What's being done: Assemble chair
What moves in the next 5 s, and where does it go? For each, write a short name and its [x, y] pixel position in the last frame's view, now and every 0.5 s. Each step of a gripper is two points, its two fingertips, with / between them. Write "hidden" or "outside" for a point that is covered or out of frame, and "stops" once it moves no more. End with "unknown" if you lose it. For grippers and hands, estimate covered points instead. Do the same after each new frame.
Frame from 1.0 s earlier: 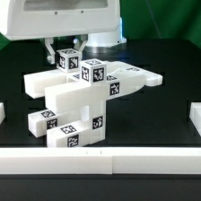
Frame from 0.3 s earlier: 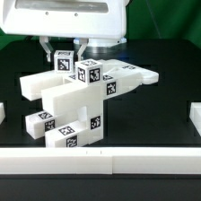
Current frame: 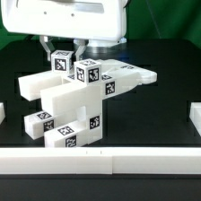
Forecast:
white chair assembly: [82, 95] [81, 96] [81, 96] [81, 96] [81, 96] [81, 96] [80, 96] [78, 96] [77, 97] stops
gripper: [57, 62]/[72, 63] [60, 61]/[73, 64] [55, 60]/[80, 66] [48, 62]/[85, 64] [45, 64]/[83, 63] [44, 66]/[76, 61] [52, 64]/[68, 62] [52, 63]/[69, 63] [54, 63]/[70, 64] [58, 62]/[72, 65] [61, 62]/[72, 65]

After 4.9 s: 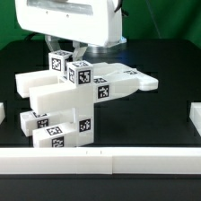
white tagged cube nut: [61, 62] [60, 62] [60, 62] [60, 62] [60, 62] [60, 62] [62, 62] [59, 62] [56, 62] [54, 62] [54, 62]
white chair assembly: [77, 97] [76, 97] [76, 97] [76, 97] [76, 97] [76, 97] [77, 97] [64, 99] [54, 99] [49, 99] [49, 99]
gripper: [60, 62]/[72, 65] [56, 61]/[80, 68] [51, 61]/[86, 66] [47, 63]/[86, 64] [41, 65]/[78, 62] [43, 65]/[70, 61] [49, 64]/[64, 62] [50, 63]/[66, 63] [51, 62]/[67, 64] [43, 61]/[76, 66] [42, 61]/[77, 66]

